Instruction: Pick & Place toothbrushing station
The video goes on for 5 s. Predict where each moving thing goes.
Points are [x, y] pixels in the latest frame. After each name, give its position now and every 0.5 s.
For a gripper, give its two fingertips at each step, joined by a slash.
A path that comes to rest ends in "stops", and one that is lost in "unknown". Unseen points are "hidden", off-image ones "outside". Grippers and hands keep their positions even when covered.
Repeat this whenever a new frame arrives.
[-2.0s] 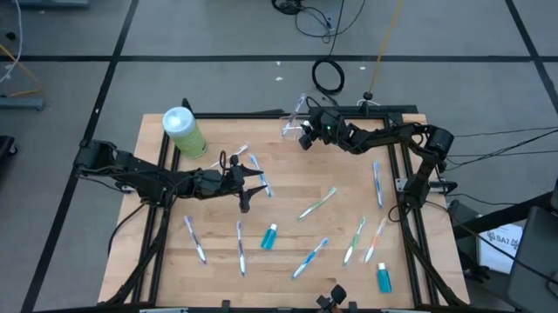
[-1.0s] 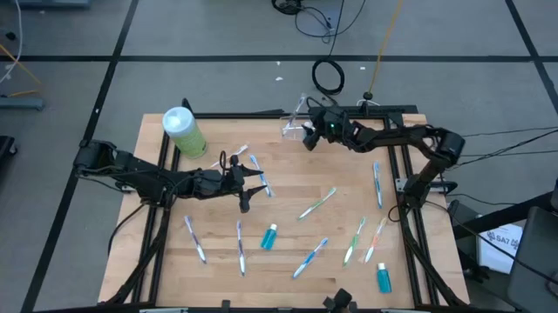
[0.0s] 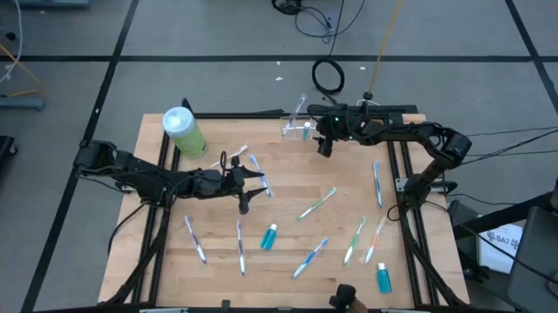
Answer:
clear plastic holder: [298, 130] [298, 130] [299, 127] [299, 125] [295, 136] [289, 154] [285, 168] [288, 170] stops
purple and white toothbrush: [294, 115] [294, 115] [297, 112] [299, 110] [295, 120] [287, 137] [282, 150] [286, 153] stops
small teal bottle: [306, 130] [306, 130] [307, 130] [306, 130] [302, 138] [295, 152] [290, 164] [293, 166] stops
robot's right gripper: [313, 138]/[316, 128] [315, 134]/[317, 128] [316, 132]/[317, 130] [314, 133]/[314, 133] [316, 128]/[316, 127] [307, 148]/[307, 147] [304, 170]/[304, 170] [307, 175]/[307, 175] [307, 177]/[307, 172] [312, 179]/[312, 170] [335, 191]/[338, 182]

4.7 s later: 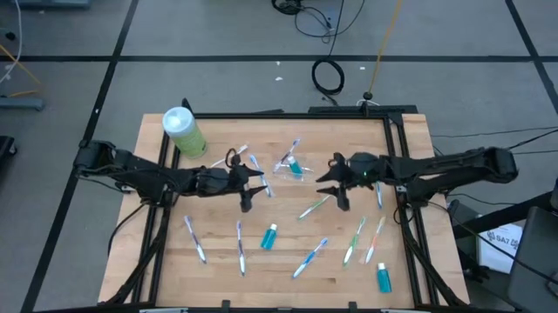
blue and white toothbrush: [378, 184] [378, 184] [378, 184] [378, 184] [377, 184] [377, 182] [355, 168] [327, 153] [312, 150] [306, 155] [310, 156]
robot's right gripper: [317, 190]/[317, 182] [347, 190]/[352, 182] [367, 173]/[376, 169] [375, 178]/[385, 175] [375, 183]/[383, 181] [375, 181]/[377, 181] [355, 168]/[355, 168] [326, 149]/[326, 149] [313, 149]/[313, 148] [306, 155]/[306, 154] [310, 156]/[310, 155]

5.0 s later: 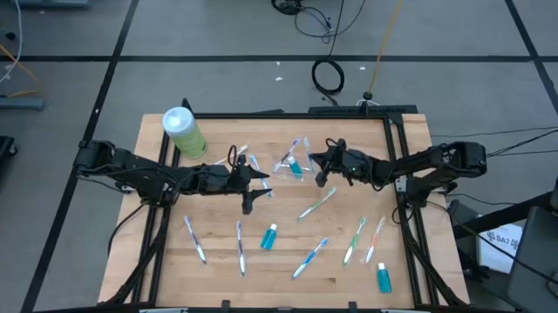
pale pink toothbrush: [229, 156] [229, 156] [229, 156] hidden [229, 156] [229, 156] [230, 157] [231, 159] [235, 158] [248, 149] [273, 130]
robot's left gripper: [270, 177]/[272, 189] [268, 178]/[270, 191] [257, 179]/[260, 191] [240, 156]/[247, 165] [237, 153]/[243, 162] [233, 149]/[239, 157] [235, 154]/[239, 159] [237, 158]/[238, 158] [240, 154]/[240, 154] [256, 142]/[256, 143] [274, 133]/[274, 134]
robot's right gripper: [310, 156]/[310, 155] [309, 158]/[312, 153] [309, 162]/[312, 155] [307, 169]/[310, 162] stops

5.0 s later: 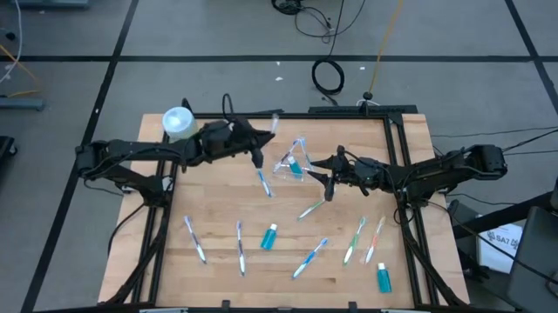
pale pink toothbrush: [273, 130] [285, 131] [288, 143] [286, 152] [285, 156] stops
robot's left gripper: [274, 133]/[274, 134] [287, 133]/[288, 134] [292, 140]/[293, 140] [286, 147]/[287, 147] [283, 151]/[285, 153] [281, 153]/[286, 158] [280, 155]/[286, 163] [281, 184]/[285, 192] [276, 206]/[280, 214] [271, 227]/[274, 236] [265, 221]/[271, 234]

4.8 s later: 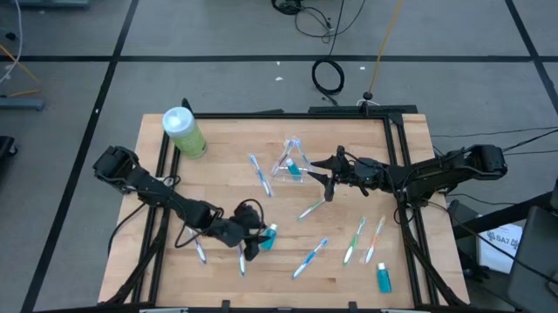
small teal bottle: [269, 237] [270, 238] [271, 237] [271, 236] [274, 229] [280, 214] [286, 202] [289, 196] [289, 197] [292, 203] [291, 203]
robot's left gripper: [267, 227]/[270, 238] [267, 227]/[273, 240] [268, 230]/[274, 243] [268, 229]/[272, 240] [271, 225]/[274, 232] [278, 213]/[281, 220] [291, 195]/[294, 203] [292, 191]/[294, 199] [291, 194]/[292, 199] [288, 196]/[290, 206] [287, 197]/[289, 209]
robot's right gripper: [308, 172]/[311, 164] [308, 172]/[310, 164] [308, 172]/[310, 164] [315, 203]/[313, 195] [321, 212]/[319, 204] [317, 199]/[316, 191] [310, 197]/[309, 190] [300, 194]/[300, 186] [300, 194]/[300, 187] stops

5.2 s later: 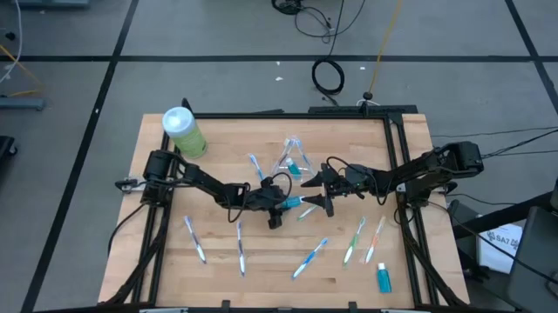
small teal bottle: [291, 203] [292, 203] [297, 202] [300, 202] [301, 203] [301, 203] [301, 203] [302, 205] [300, 200] [298, 180] [297, 169]
robot's left gripper: [288, 199]/[290, 208] [288, 200]/[290, 209] [293, 201]/[294, 209] [297, 200]/[298, 210] [298, 199]/[299, 209] [298, 199]/[299, 209] [298, 199]/[299, 209] [297, 195]/[299, 210] [269, 185]/[271, 200] [250, 166]/[254, 181] [251, 167]/[255, 182]
robot's right gripper: [301, 198]/[301, 187] [301, 199]/[301, 187] [313, 206]/[312, 194] [310, 209]/[308, 195] [310, 209]/[308, 197] [309, 206]/[308, 199] [309, 206]/[308, 200] [309, 206]/[308, 201] [310, 202]/[309, 197] [305, 175]/[305, 168] [303, 173]/[303, 167]

